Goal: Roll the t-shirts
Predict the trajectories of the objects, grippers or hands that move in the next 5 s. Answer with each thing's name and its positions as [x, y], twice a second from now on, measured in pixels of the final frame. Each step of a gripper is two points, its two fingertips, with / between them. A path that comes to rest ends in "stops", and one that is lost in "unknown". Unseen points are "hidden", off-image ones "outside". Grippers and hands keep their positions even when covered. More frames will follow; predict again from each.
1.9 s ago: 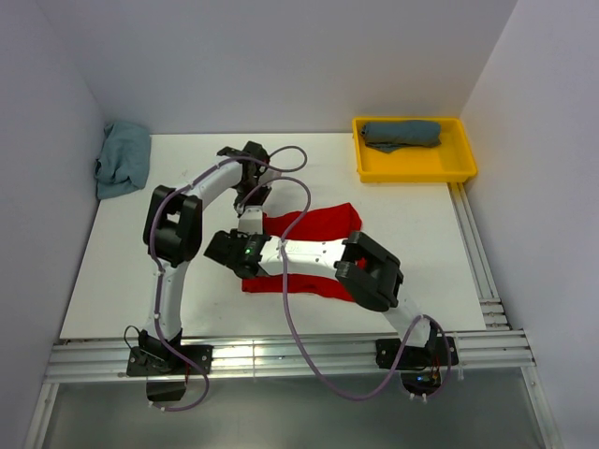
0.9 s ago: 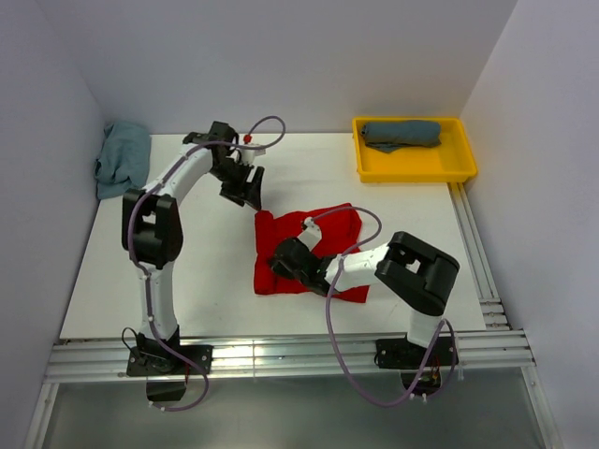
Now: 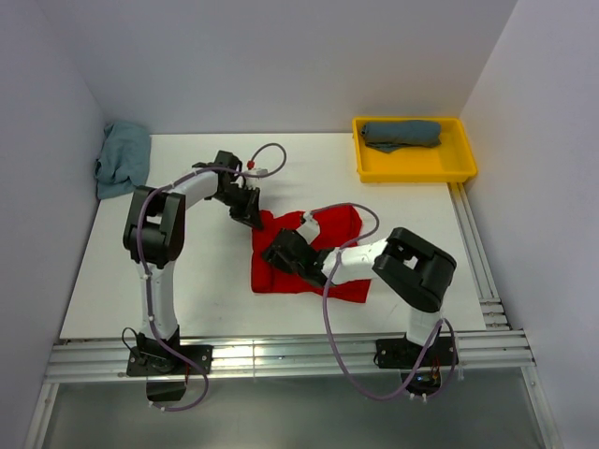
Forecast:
red t-shirt: [309, 254] [309, 253] [307, 252] [296, 253] stops
robot's left gripper: [262, 229]/[262, 229] [257, 225]/[257, 225] [258, 224]/[258, 224] [252, 222]/[257, 223] [241, 213]/[256, 217] [232, 209]/[245, 211] [244, 223]/[252, 223] [252, 225]/[253, 225] stops
robot's right gripper: [263, 253]/[274, 259] [247, 245]/[265, 248] [253, 257]/[267, 257] [243, 260]/[247, 260] [239, 263]/[243, 264] [244, 263]/[246, 265] [246, 262]/[247, 265] [242, 252]/[254, 260] [239, 249]/[259, 253] [238, 251]/[255, 251] [251, 259]/[257, 259]

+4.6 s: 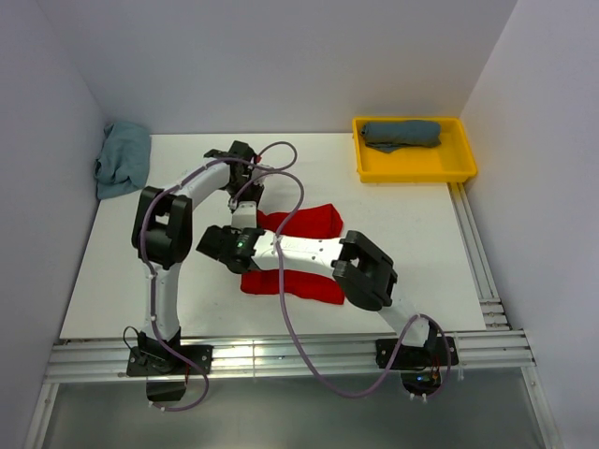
robot's left gripper: [253, 224]/[254, 224] [251, 221]/[259, 223] [253, 206]/[270, 209] [253, 226]/[267, 226] [263, 229]/[263, 229] [263, 227]/[263, 227] [264, 228]/[264, 228] [264, 228]/[265, 228] [257, 218]/[275, 223] [240, 204]/[258, 204] [238, 221]/[252, 220]
robot's right gripper: [239, 253]/[255, 252] [253, 260]/[258, 260] [268, 259]/[271, 261] [266, 258]/[267, 260] [254, 251]/[266, 258] [251, 255]/[271, 259] [246, 258]/[263, 258] [251, 266]/[267, 265] [262, 271]/[274, 270] [265, 267]/[270, 269] [243, 270]/[245, 272]

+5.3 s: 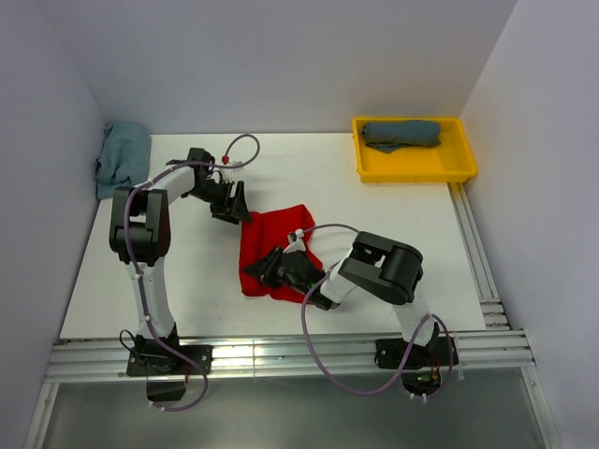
robot's left gripper: [240, 222]/[251, 221] [251, 224]/[251, 224] [250, 224]/[251, 224] [251, 224]/[251, 224] [251, 224]/[252, 224] [248, 222]/[256, 223] [254, 211]/[271, 216] [252, 226]/[265, 227] [264, 230]/[264, 230] stops
robot's right gripper: [244, 270]/[246, 272] [237, 265]/[249, 271] [245, 266]/[265, 269] [234, 249]/[253, 249] [237, 255]/[254, 254] [249, 260]/[253, 260] [267, 262]/[269, 263] [267, 262]/[268, 263] [261, 255]/[269, 262] [254, 246]/[275, 251] [251, 254]/[271, 255]

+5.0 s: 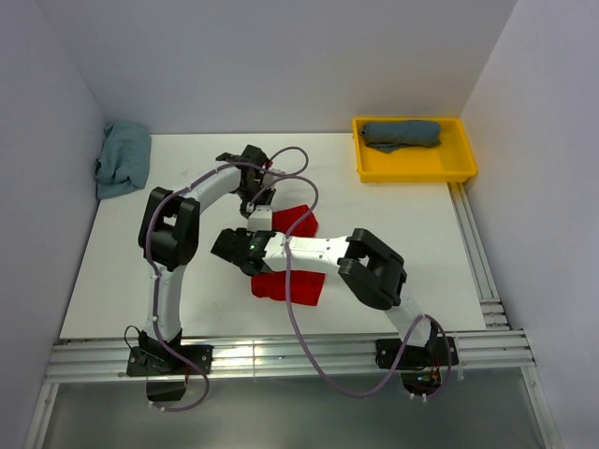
robot's left gripper: [264, 229]/[264, 229] [260, 225]/[271, 228] [258, 214]/[273, 217] [265, 230]/[275, 231] [271, 234]/[271, 234] [267, 232]/[268, 232] [265, 229]/[265, 229] [265, 230]/[265, 230] [263, 220]/[277, 224] [257, 204]/[271, 206] [265, 229]/[277, 230]
robot's right gripper: [251, 254]/[271, 255] [262, 259]/[268, 259] [269, 260]/[274, 262] [270, 259]/[273, 262] [257, 253]/[270, 260] [269, 258]/[289, 262] [253, 252]/[271, 252] [257, 261]/[273, 260] [267, 263]/[276, 263] [285, 266]/[290, 269] [278, 264]/[281, 267]

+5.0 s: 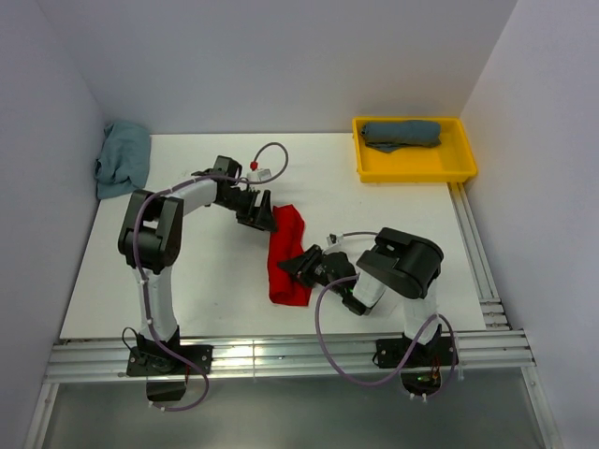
red t-shirt: [288, 257] [284, 256] [283, 256] [282, 256] [282, 255] [283, 255] [285, 255] [282, 255] [278, 254] stops
robot's left gripper: [265, 229]/[277, 230] [275, 232]/[276, 232] [272, 230]/[272, 230] [269, 230]/[269, 230] [269, 230]/[269, 230] [263, 225]/[274, 226] [254, 209]/[270, 211] [262, 226]/[274, 227] [265, 226]/[276, 227] [270, 226]/[271, 226] [270, 227]/[271, 227]
robot's right gripper: [278, 264]/[280, 267] [273, 261]/[278, 266] [276, 257]/[293, 263] [258, 248]/[276, 249] [260, 258]/[276, 258] [268, 262]/[279, 261] [274, 262]/[284, 264] [275, 261]/[282, 264] [269, 261]/[273, 264] [268, 257]/[279, 262] [266, 255]/[285, 257]

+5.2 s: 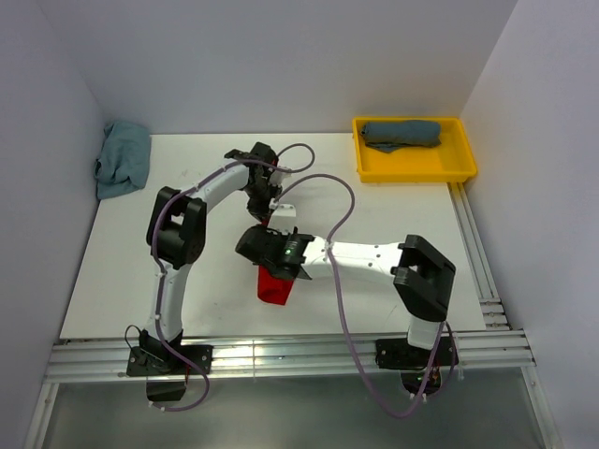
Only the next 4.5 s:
robot's left gripper: [270, 227]/[271, 227] [271, 227]/[272, 227] [265, 225]/[276, 228] [266, 216]/[284, 220] [262, 219]/[275, 220] [269, 227]/[273, 227] stops
robot's right gripper: [263, 251]/[281, 252] [266, 263]/[276, 263] [267, 269]/[278, 270] [270, 269]/[282, 271] [269, 267]/[279, 271] [269, 266]/[277, 270] [275, 261]/[292, 266] [269, 249]/[293, 252] [265, 249]/[291, 251] [261, 242]/[288, 244]

